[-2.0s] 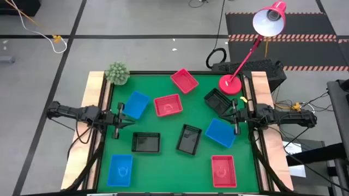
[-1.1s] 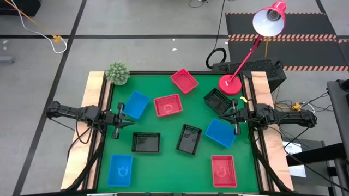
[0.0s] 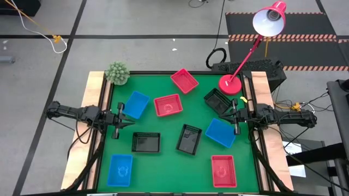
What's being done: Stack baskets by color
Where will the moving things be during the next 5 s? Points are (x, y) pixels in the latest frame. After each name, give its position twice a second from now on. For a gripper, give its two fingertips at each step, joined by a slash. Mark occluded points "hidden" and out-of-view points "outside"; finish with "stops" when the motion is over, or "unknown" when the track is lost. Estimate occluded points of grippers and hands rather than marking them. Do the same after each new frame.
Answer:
robot's left gripper: (135, 123)/(135, 124) (135, 123)/(135, 124) (135, 123)/(135, 124) (135, 123)/(135, 124) (135, 123)/(135, 124) (134, 123)/(134, 124) (131, 116)/(131, 116) (127, 104)/(127, 104) (138, 110)/(138, 110) (139, 109)/(139, 110) (144, 110)/(144, 110)
robot's right gripper: (218, 117)/(218, 117) (218, 117)/(218, 117) (218, 117)/(218, 117) (218, 117)/(218, 117) (218, 117)/(218, 117) (218, 117)/(218, 117) (218, 117)/(218, 117) (219, 117)/(219, 117) (221, 115)/(221, 115) (229, 99)/(229, 99) (212, 101)/(212, 101)

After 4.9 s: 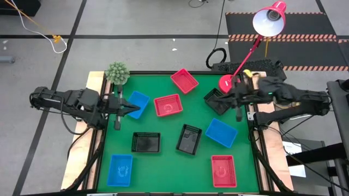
red plastic basket: (168, 105) (168, 105) (168, 105) (168, 105) (168, 105) (168, 105) (168, 105) (168, 105) (168, 105) (174, 111) (176, 124)
robot's left gripper: (142, 109)/(142, 109) (148, 108)/(148, 109) (156, 111)/(156, 111) (164, 110)/(164, 113) (171, 120)/(171, 124) (170, 116)/(170, 121) (170, 109)/(171, 116) (168, 110)/(168, 117) (166, 111)/(167, 114) (168, 120)/(168, 120) (167, 130)/(166, 131)
robot's right gripper: (214, 100)/(214, 100) (205, 113)/(205, 113) (202, 120)/(202, 120) (201, 120)/(201, 120) (201, 122)/(201, 122) (201, 122)/(201, 122) (201, 122)/(201, 122) (201, 122)/(201, 122) (201, 122)/(201, 122) (198, 126)/(198, 126) (183, 140)/(183, 138)

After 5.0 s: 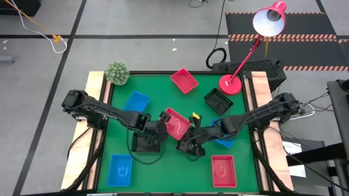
red plastic basket: (176, 124) (179, 135) (183, 141) (182, 139) (183, 140) (185, 142) (188, 143) (191, 148) (203, 162) (216, 177) (224, 182)
robot's left gripper: (167, 130)/(166, 131) (168, 137)/(168, 138) (173, 144)/(173, 144) (172, 142)/(172, 143) (174, 143)/(174, 143) (175, 143)/(175, 144) (178, 141)/(177, 142) (179, 136)/(176, 145) (170, 129)/(168, 139) (167, 128)/(166, 136) (166, 133)/(165, 142)
robot's right gripper: (183, 140)/(183, 138) (188, 144)/(188, 138) (187, 123)/(187, 118) (179, 120)/(178, 115) (178, 122)/(178, 117) (180, 124)/(179, 121) (182, 126)/(182, 125) (194, 132)/(194, 131) (206, 145)/(206, 144) (221, 162)/(221, 162) (228, 167)/(228, 166)

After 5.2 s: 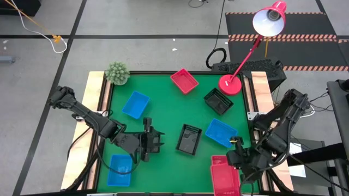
red plastic basket: (226, 182) (228, 177) (227, 172) (226, 170) stops
robot's left gripper: (165, 135)/(164, 144) (166, 134)/(165, 143) (166, 134)/(165, 143) (166, 134)/(165, 143) (166, 134)/(165, 143) (166, 134)/(165, 143) (166, 134)/(165, 143) (168, 130)/(167, 139) (168, 123)/(168, 132) (156, 115)/(156, 122) (144, 107)/(145, 114)
robot's right gripper: (229, 165)/(229, 165) (231, 161)/(231, 160) (229, 156)/(229, 156) (229, 155)/(229, 155) (229, 155)/(229, 155) (228, 158)/(228, 157) (228, 159)/(227, 156) (228, 157)/(228, 154) (214, 140)/(214, 136) (210, 135)/(211, 131) (210, 134)/(210, 131)

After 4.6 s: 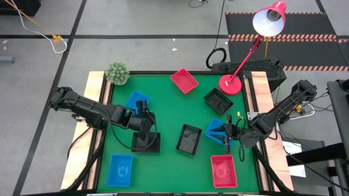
blue plastic basket: (136, 105) (136, 105) (136, 105) (136, 105) (136, 105) (136, 105) (137, 105) (137, 105) (137, 104) (137, 101) (131, 111)
robot's left gripper: (152, 113)/(153, 121) (142, 105)/(144, 112) (132, 107)/(133, 114) (131, 107)/(131, 113) (140, 90)/(139, 95) (141, 91)/(140, 95) (143, 93)/(142, 95) (141, 95)/(141, 95) (138, 92)/(138, 92) (134, 89)/(134, 89) (124, 100)/(124, 100)

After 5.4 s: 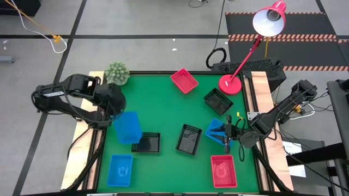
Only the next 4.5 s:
blue plastic basket: (128, 127) (118, 148) (114, 165) (116, 172) (117, 173) (118, 173) (118, 173) (119, 172) (120, 173) (122, 173)
robot's left gripper: (121, 115)/(121, 115) (113, 134)/(113, 135) (113, 152)/(113, 152) (115, 156)/(115, 156) (119, 155)/(119, 155) (119, 157)/(118, 157) (120, 156)/(120, 156) (120, 155)/(118, 158) (118, 158)/(118, 159) (122, 156)/(121, 159)

